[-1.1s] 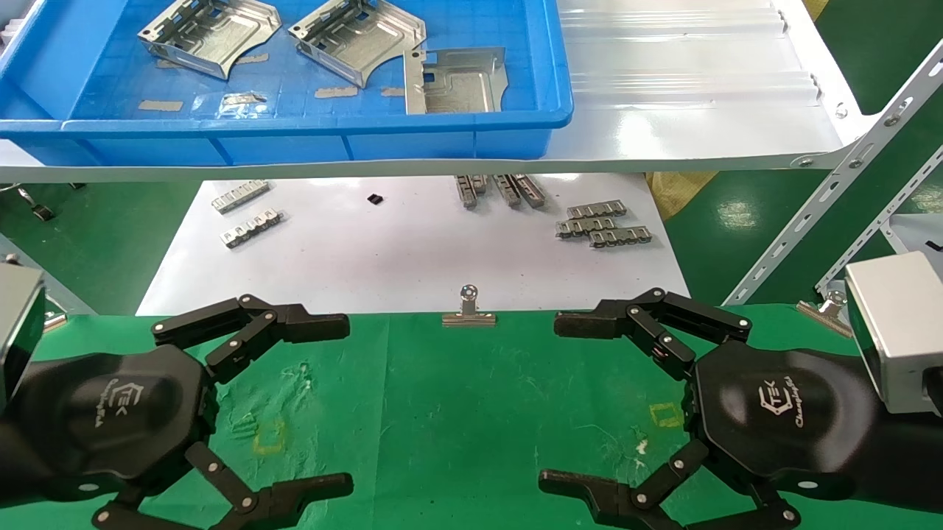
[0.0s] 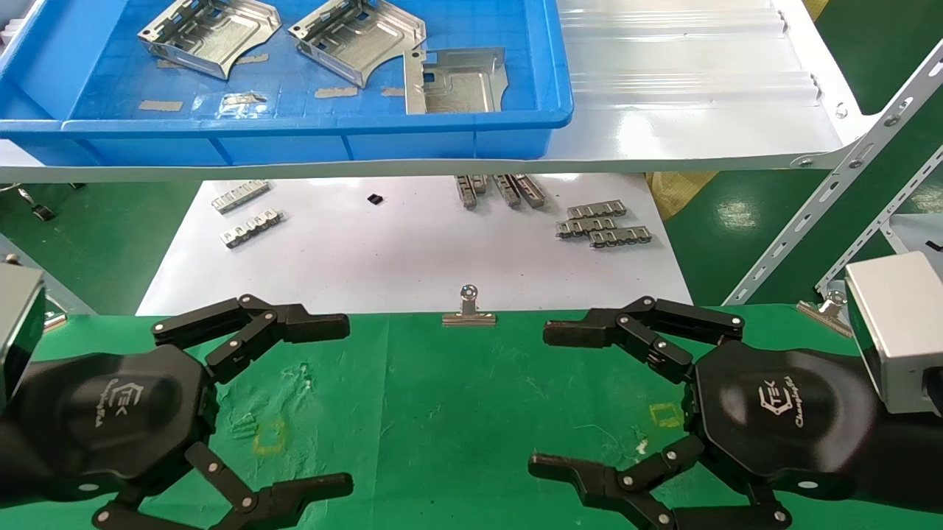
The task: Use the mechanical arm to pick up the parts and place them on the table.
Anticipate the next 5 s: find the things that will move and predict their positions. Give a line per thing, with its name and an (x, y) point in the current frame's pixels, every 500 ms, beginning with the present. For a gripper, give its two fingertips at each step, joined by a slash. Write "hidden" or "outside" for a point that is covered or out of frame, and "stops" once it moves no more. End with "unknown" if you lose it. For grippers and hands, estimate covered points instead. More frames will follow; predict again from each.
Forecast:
silver metal bracket: (358, 40) (358, 40) (358, 40) (358, 40) (357, 39) (350, 33) (359, 22) (381, 9) (409, 31) (373, 193) (278, 429)
robot's left gripper: (354, 482)/(351, 348) (364, 430)/(356, 307) (412, 53)/outside outside (380, 21)/outside (361, 21)/outside (344, 17)/(327, 7) outside outside (394, 159)/(393, 146) (320, 382)/(322, 371)
robot's right gripper: (619, 453)/(615, 335) (603, 425)/(602, 353) (596, 397)/(596, 376) (595, 390)/(595, 383) (595, 391)/(595, 382) (597, 405)/(597, 369) (608, 436)/(607, 346) (622, 458)/(618, 332) stops

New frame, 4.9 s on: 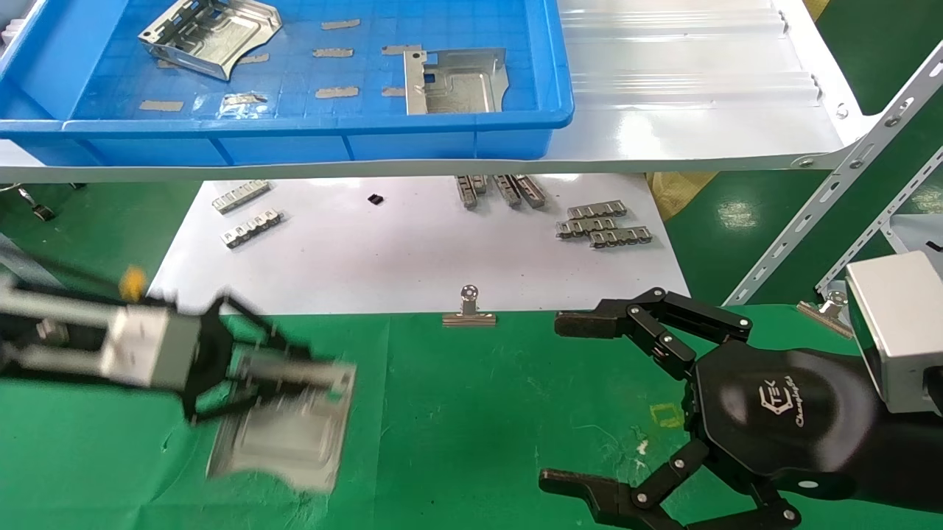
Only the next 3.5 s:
silver metal bracket: (283, 421) (258, 459) (264, 478) (271, 468) stops
robot's left gripper: (330, 355)/(332, 344) (299, 423)/(302, 412) (297, 434)/(300, 421) (304, 398)/(307, 367) (308, 393)/(307, 332) (330, 404)/(327, 326) (352, 410)/(345, 323) (360, 426)/(352, 325)

